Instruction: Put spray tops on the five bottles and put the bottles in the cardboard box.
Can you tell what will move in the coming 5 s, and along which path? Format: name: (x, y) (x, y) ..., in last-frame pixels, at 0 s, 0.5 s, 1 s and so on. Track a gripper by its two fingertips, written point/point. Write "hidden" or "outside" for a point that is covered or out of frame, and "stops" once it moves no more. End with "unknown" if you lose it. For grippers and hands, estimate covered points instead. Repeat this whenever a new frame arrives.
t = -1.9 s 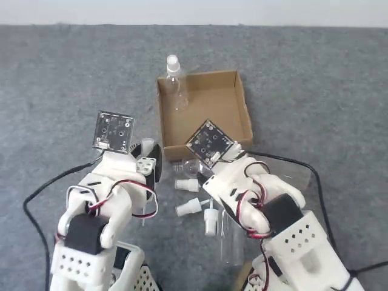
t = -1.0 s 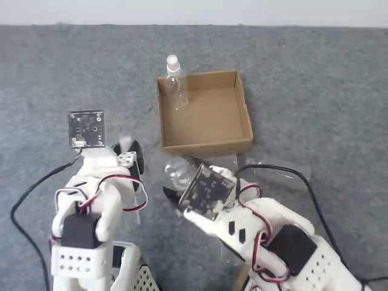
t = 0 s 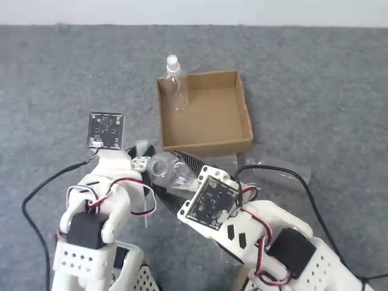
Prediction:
clear plastic bottle: (170, 171) (172, 174) (181, 169) (187, 170) stops
white spray top: (142, 159) (138, 156) (133, 141) (125, 130) (122, 126) (109, 118) (100, 119) (92, 120) (95, 122) (115, 125) (136, 129)
left gripper: (136, 145)/(152, 145) (130, 142)/(146, 141) (122, 129)/(140, 126) (112, 117)/(131, 112) (107, 115)/(127, 108) (89, 107)/(112, 99) (77, 110)/(98, 102) (66, 113)/(85, 104) (69, 115)/(88, 106) (93, 117)/(113, 109) (117, 118)/(138, 112)
right gripper: (150, 183)/(170, 151) (157, 186)/(176, 155) (166, 179)/(187, 152) (175, 179)/(195, 154) stops

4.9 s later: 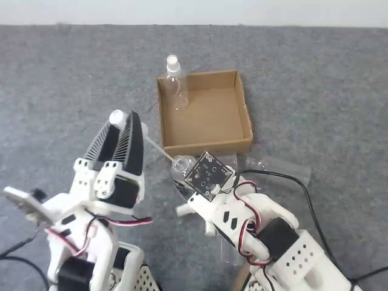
white spray top: (132, 127) (153, 133) (156, 135) (165, 141) (171, 148) (172, 157) (172, 161) stops
left gripper: (113, 118)/(133, 111) (135, 121)/(156, 118) (141, 120)/(161, 119) (153, 126)/(171, 128) (162, 133)/(180, 136) (166, 139)/(187, 143) (153, 138)/(175, 140) (128, 132)/(151, 130) (103, 126)/(126, 120) (96, 125)/(118, 118) (109, 127)/(131, 122)

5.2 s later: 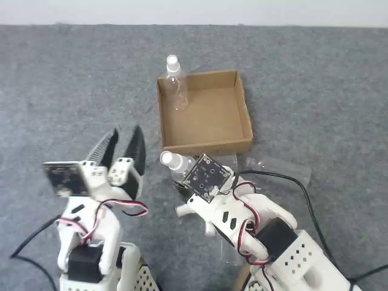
clear plastic bottle: (187, 170) (187, 170) (187, 170) (187, 170) (187, 170) (187, 170) (187, 166) (182, 148) (176, 129) (176, 119) (176, 108)
white spray top: (173, 161) (177, 158) (179, 159) (186, 162) (191, 166) (189, 169) (190, 167) (187, 149) (173, 118) (173, 106) (172, 94)
left gripper: (116, 127)/(138, 124) (145, 132)/(168, 136) (149, 133)/(171, 137) (157, 137)/(178, 142) (155, 138)/(176, 143) (132, 135)/(154, 135) (105, 128)/(127, 124) (105, 127)/(126, 124) (103, 127)/(124, 123) (95, 127)/(116, 122) (86, 127)/(108, 121)
right gripper: (173, 181)/(195, 156) (174, 180)/(195, 156) (175, 180)/(196, 156) (177, 180)/(198, 155) (177, 181)/(198, 156) (175, 181)/(196, 156) (174, 178)/(195, 152) (169, 158)/(192, 131) (166, 139)/(188, 117) (168, 129)/(189, 108) (170, 119)/(190, 100)

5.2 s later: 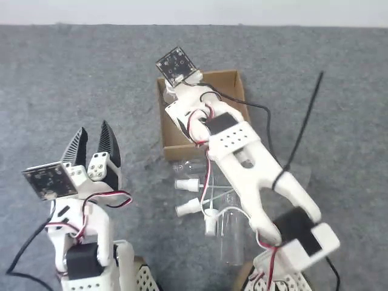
white spray top: (172, 89) (170, 87) (170, 87) hidden hidden hidden (179, 85) (179, 85) hidden (179, 85) (179, 85)
left gripper: (82, 127)/(104, 120) (82, 127)/(104, 120) (82, 127)/(104, 120) (82, 127)/(104, 120) (82, 127)/(104, 120) (82, 127)/(104, 120) (82, 127)/(104, 120) (76, 134)/(97, 126) (65, 149)/(84, 139) (62, 152)/(80, 142) (57, 154)/(75, 143)
right gripper: (170, 115)/(190, 97) (170, 115)/(189, 97) (169, 115)/(189, 97) (170, 117)/(193, 97) (171, 121)/(198, 101) (174, 123)/(202, 103) (178, 123)/(206, 104) (187, 128)/(215, 108) (193, 141)/(216, 116) (193, 165)/(210, 134) (194, 175)/(206, 142)

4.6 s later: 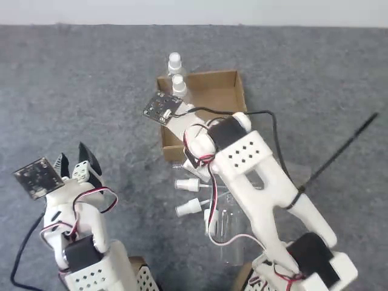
clear plastic bottle: (207, 167) (207, 167) (207, 167) (207, 167) (207, 167) (207, 167) (207, 168) (205, 171) (205, 167) (230, 163) (263, 175)
white spray top: (193, 185) (193, 185) (193, 185) (193, 185) (193, 185) (193, 185) (193, 189) (192, 193) stops
left gripper: (62, 152)/(80, 142) (56, 155)/(74, 143) stops
right gripper: (193, 170)/(208, 138) (194, 176)/(206, 143) (195, 177)/(204, 144) (200, 181)/(206, 150) (201, 181)/(206, 150) (205, 192)/(207, 158) (205, 189)/(207, 158) (204, 186)/(207, 160) (204, 181)/(209, 155) (226, 177)/(236, 151) (256, 187)/(272, 165)

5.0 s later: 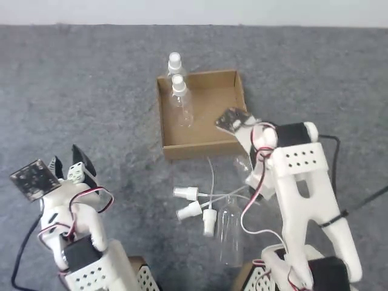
clear plastic bottle: (263, 175) (274, 197) (274, 196) (274, 195) (274, 189) hidden hidden hidden hidden (246, 156) (251, 158)
white spray top: (192, 193) (192, 193) (193, 190) (194, 187) (196, 180) (198, 177) stops
left gripper: (55, 155)/(73, 144) (55, 155)/(73, 144) (55, 155)/(73, 144) (55, 155)/(73, 144) (55, 155)/(73, 144) (59, 153)/(78, 143) (63, 152)/(81, 142) (66, 151)/(84, 141) (70, 150)/(87, 140) (80, 149)/(97, 140) (102, 150)/(117, 143)
right gripper: (256, 187)/(272, 165) (266, 219)/(283, 194) (264, 218)/(281, 194) (261, 217)/(278, 194) (261, 208)/(279, 187) (255, 200)/(278, 183) (248, 190)/(274, 176) (239, 179)/(266, 164) (230, 167)/(259, 153) (227, 159)/(257, 146) (232, 158)/(262, 145)

